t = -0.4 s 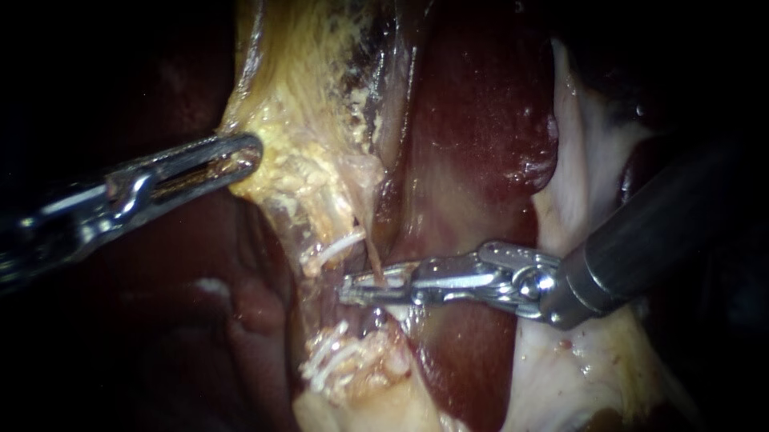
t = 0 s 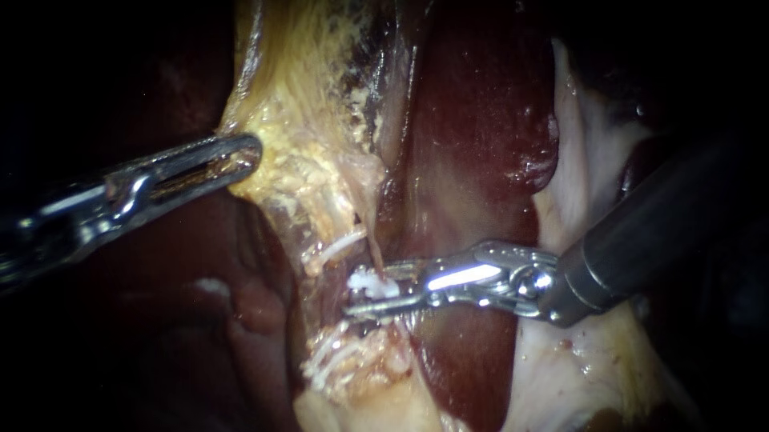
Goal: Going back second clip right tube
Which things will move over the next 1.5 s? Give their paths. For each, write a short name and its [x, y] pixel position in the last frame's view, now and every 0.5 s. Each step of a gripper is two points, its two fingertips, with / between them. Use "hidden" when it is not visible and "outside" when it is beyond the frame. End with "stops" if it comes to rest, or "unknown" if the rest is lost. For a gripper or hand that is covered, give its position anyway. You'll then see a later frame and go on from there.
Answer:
right gripper: [354, 272]/[344, 312] [406, 251]/[395, 295] [449, 225]/[448, 283] [475, 196]/[481, 265]

